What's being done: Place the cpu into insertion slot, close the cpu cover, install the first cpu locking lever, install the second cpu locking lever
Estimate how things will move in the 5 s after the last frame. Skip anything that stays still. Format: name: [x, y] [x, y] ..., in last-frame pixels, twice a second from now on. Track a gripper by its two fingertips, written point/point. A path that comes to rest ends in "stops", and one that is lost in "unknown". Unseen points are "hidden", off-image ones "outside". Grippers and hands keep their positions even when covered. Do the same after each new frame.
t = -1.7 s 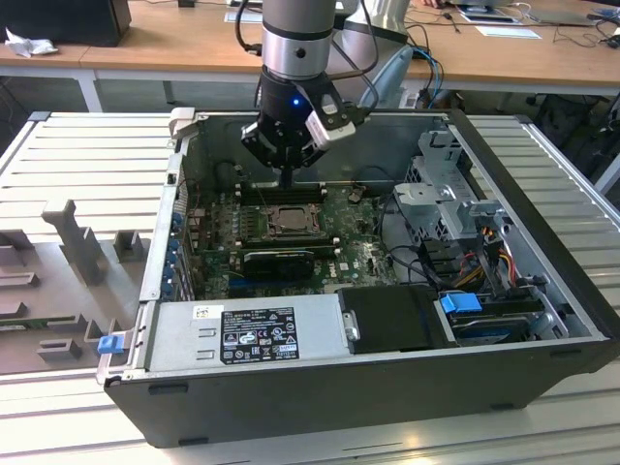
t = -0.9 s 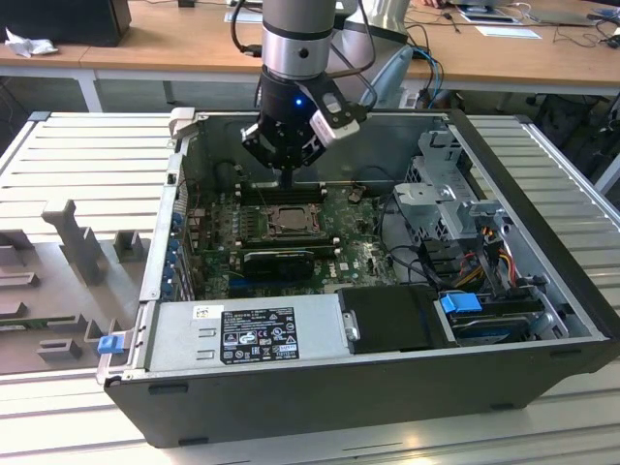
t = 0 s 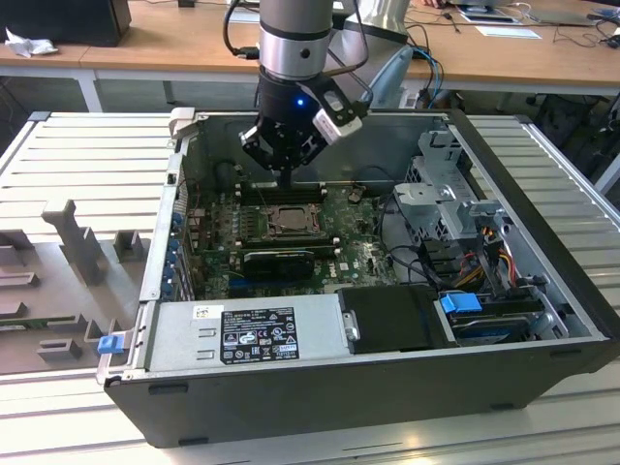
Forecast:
gripper: [284, 188]/[283, 188] [284, 190]/[284, 190] [284, 191]/[283, 191] [266, 193]/[266, 193] [257, 193]/[257, 193] [253, 192]/[252, 192] [249, 191]/[249, 191] [245, 187]/[245, 187] stops

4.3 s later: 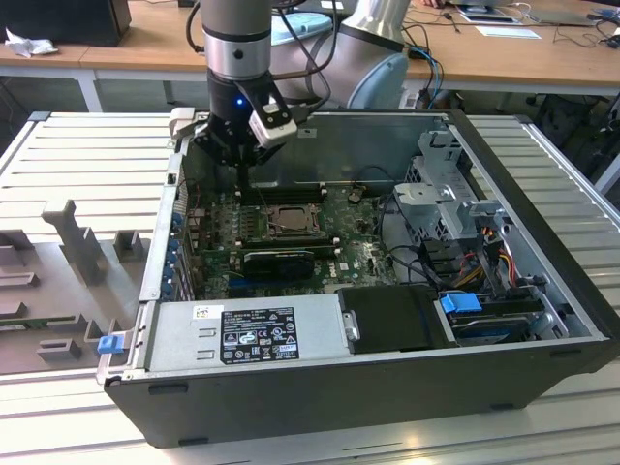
metal cpu locking lever: [263, 200] [263, 200] [263, 200] [264, 199] [266, 198] [273, 198] [286, 198] stops
gripper: [243, 185]/[243, 185] [243, 184]/[243, 184] [245, 184]/[244, 184] [250, 182]/[249, 182] [256, 182]/[256, 182] [263, 182]/[263, 182] [270, 182]/[270, 182] [275, 181]/[274, 181] [279, 184]/[278, 184] [284, 190]/[284, 190] [288, 191]/[287, 191]

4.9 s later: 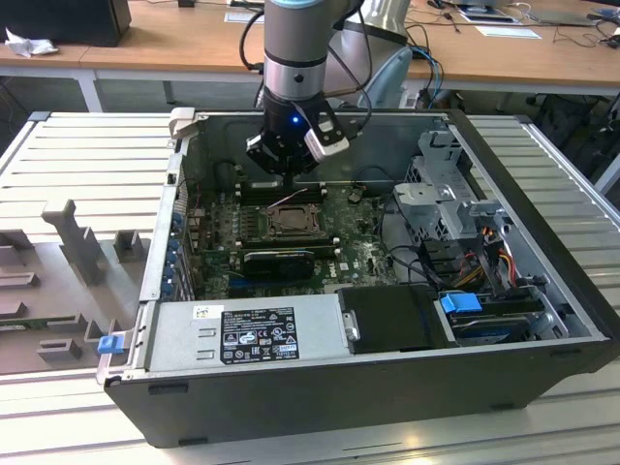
gripper: [288, 191]/[287, 191] [288, 192]/[288, 192] [288, 193]/[288, 193] [289, 193]/[289, 193] [293, 193]/[293, 193] [298, 195]/[297, 195] [299, 197]/[298, 197] [299, 199]/[299, 199] stops

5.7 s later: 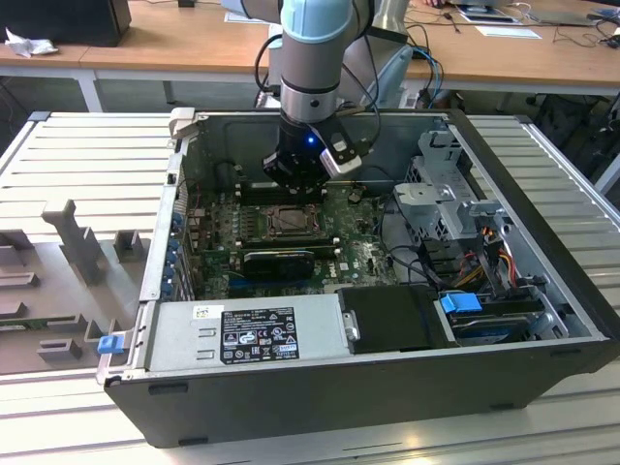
gripper: [300, 203]/[300, 203] [300, 203]/[300, 203] [301, 196]/[300, 196] stops

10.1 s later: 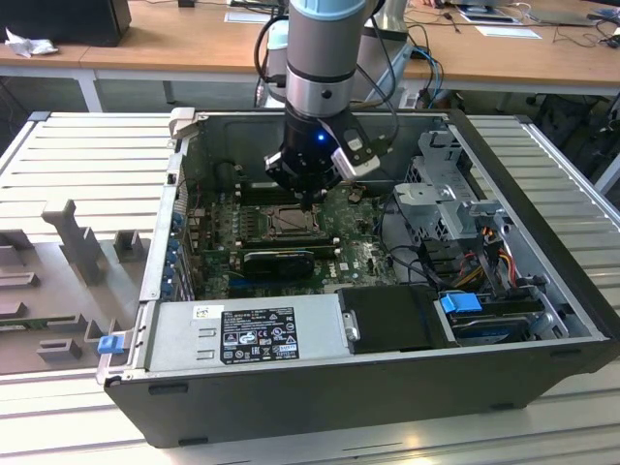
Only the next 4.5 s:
gripper: [306, 208]/[306, 209] [306, 209]/[306, 209] [306, 213]/[305, 213] [305, 216]/[305, 216] [304, 223]/[304, 223] [296, 225]/[295, 225] [281, 234]/[280, 234] [275, 238]/[274, 238] [267, 237]/[267, 237] [267, 236]/[266, 236]

